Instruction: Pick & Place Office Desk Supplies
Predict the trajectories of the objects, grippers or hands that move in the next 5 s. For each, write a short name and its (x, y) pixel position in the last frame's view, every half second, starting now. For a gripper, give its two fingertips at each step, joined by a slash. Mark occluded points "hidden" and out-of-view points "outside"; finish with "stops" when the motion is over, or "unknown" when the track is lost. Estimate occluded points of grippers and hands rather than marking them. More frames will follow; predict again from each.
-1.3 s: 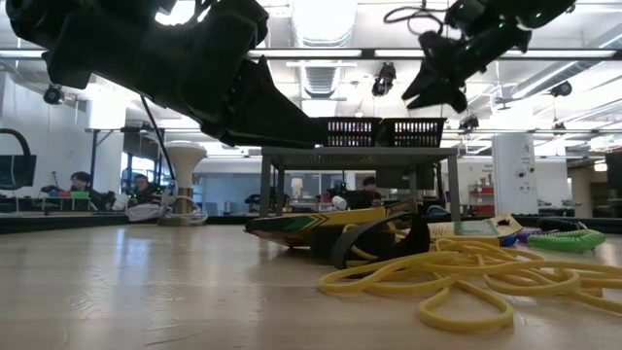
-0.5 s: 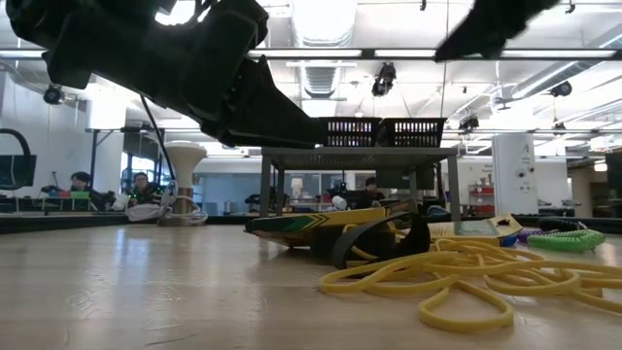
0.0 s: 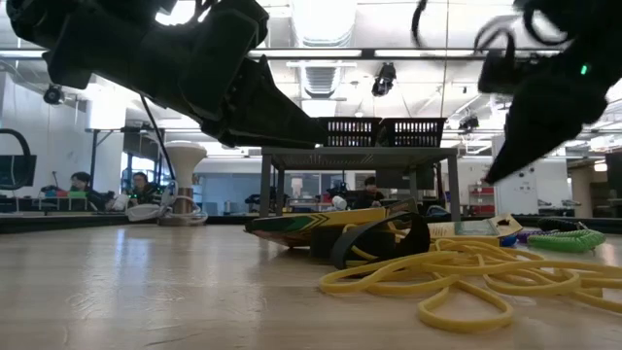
purple spiral hair tie: (533, 236) (505, 213) (477, 189) (449, 165) (403, 148) (357, 131) hidden hidden hidden hidden hidden
robot's right gripper: (488, 185)/(488, 185) (484, 227)/(484, 225) (489, 241)/(488, 239) (444, 155)/(444, 155) (328, 51)/(328, 52) (337, 124)/(338, 124) (343, 137)/(344, 137) (342, 138)/(345, 139) (336, 67)/(338, 68) (369, 36)/(368, 37) (435, 67)/(433, 69)

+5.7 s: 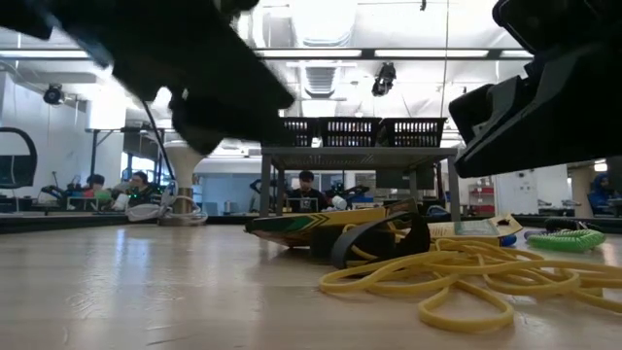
wide black elastic band: (381, 243) (375, 241) (358, 172) (325, 71) (306, 70) hidden hidden hidden hidden hidden hidden
robot's left gripper: (293, 144)/(286, 109) (357, 233)/(377, 235) (367, 217)/(370, 217) (331, 18)/(332, 18) (285, 88)/(285, 88) (283, 121)/(283, 121) (277, 128)/(284, 127) (279, 123)/(288, 121) (309, 75)/(315, 68) (285, 93)/(287, 80) (313, 167)/(317, 178)
robot's right gripper: (468, 170)/(463, 171) (467, 166)/(463, 167) (467, 167)/(463, 167) (461, 165)/(457, 165) (453, 165)/(449, 166) (453, 166)/(449, 166) (450, 165)/(447, 165) (448, 165)/(445, 165) (450, 167)/(447, 168) (435, 173)/(426, 177) (447, 191)/(430, 194)

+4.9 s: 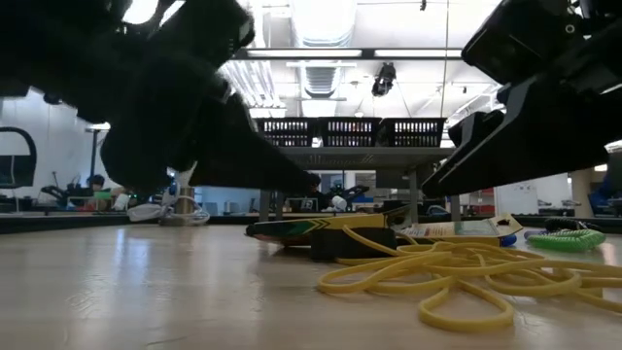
yellow crayon box: (327, 228) (327, 228) (327, 228) (327, 193) (327, 158) (328, 121) (338, 77) (348, 33) (357, 52) (390, 119) (428, 58)
robot's left gripper: (310, 175)/(314, 183) (286, 195)/(276, 218) (290, 208)/(279, 242) (300, 209)/(294, 240) (302, 221)/(302, 226) (300, 114)/(302, 114) (298, 32)/(296, 26) (309, 32)/(308, 26) (313, 46)/(311, 34) (290, 66)/(282, 38) (271, 132)/(271, 121)
robot's right gripper: (445, 190)/(429, 193) (447, 193)/(431, 196) (444, 193)/(431, 196) (443, 193)/(431, 196) (444, 193)/(432, 196) (442, 167)/(435, 169) (405, 81)/(393, 105) outside/(351, 22) (366, 16)/(363, 22) (386, 97)/(386, 98) (416, 28)/(416, 28)

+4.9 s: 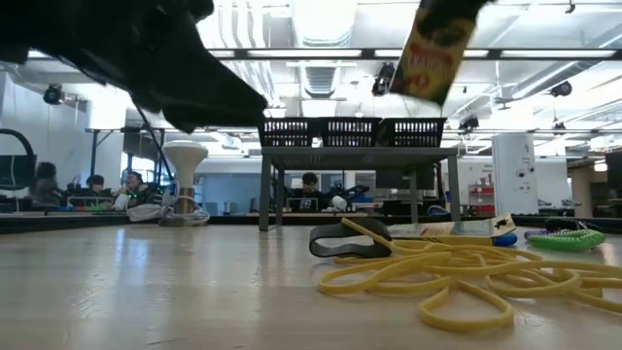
yellow crayon box: (432, 51) (411, 86) (408, 110) (406, 117) (407, 119) (407, 125) (408, 129) hidden hidden hidden hidden
robot's left gripper: (267, 122)/(267, 109) (275, 144)/(276, 137) stops
robot's right gripper: (420, 33)/(419, 34) (393, 68)/(393, 68) (392, 101)/(391, 102) (392, 107)/(391, 108) (394, 114)/(394, 116) (391, 125)/(391, 129) (387, 115)/(387, 119) (387, 124)/(386, 128) (369, 92)/(369, 95) (380, 37)/(375, 41) (518, 157)/(514, 161)

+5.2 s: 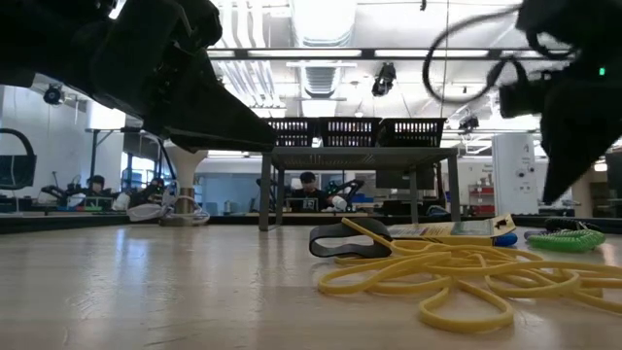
black spiral hair tie: (571, 227) (562, 227) (538, 203) (472, 167) (400, 139) (367, 231) (364, 219) (371, 166) (343, 84) hidden hidden
robot's right gripper: (553, 200)/(552, 202) (568, 230)/(569, 233) (533, 194)/(532, 194) (416, 69)/(416, 69) (418, 140)/(411, 143) (380, 229)/(369, 225) (371, 262)/(365, 260) (359, 158)/(358, 158) (339, 59)/(340, 59) (342, 129)/(343, 129) (343, 137)/(346, 136)

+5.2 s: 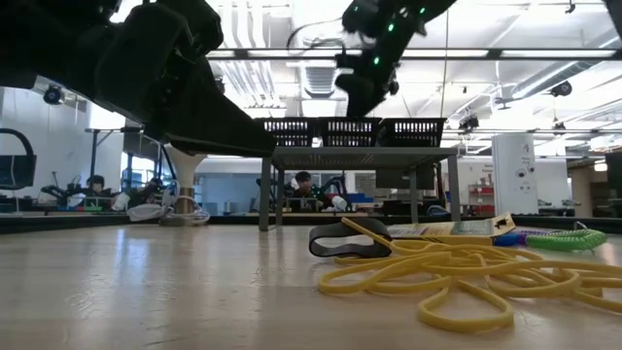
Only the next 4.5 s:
wide black elastic band: (351, 238) (351, 238) (353, 239) (354, 239) (334, 197) (247, 158) (138, 192) (185, 157) (286, 84) (283, 112)
yellow rubber band: (379, 239) (379, 239) (380, 239) (379, 240) (362, 209) (274, 191) (174, 244) (173, 250) stops
robot's left gripper: (273, 152)/(276, 146) (273, 151)/(276, 145) (287, 158)/(290, 150) (338, 244)/(340, 262) (336, 229)/(337, 231) (266, 138)/(266, 137) (130, 207)/(130, 207) (136, 188)/(136, 188) (306, 70)/(307, 70) (277, 122)/(277, 122)
robot's right gripper: (347, 121)/(353, 120) (356, 65)/(356, 68) (435, 113)/(422, 120) (432, 187)/(420, 186) (427, 179)/(416, 179) (427, 183)/(418, 183) (425, 178)/(416, 178) stops

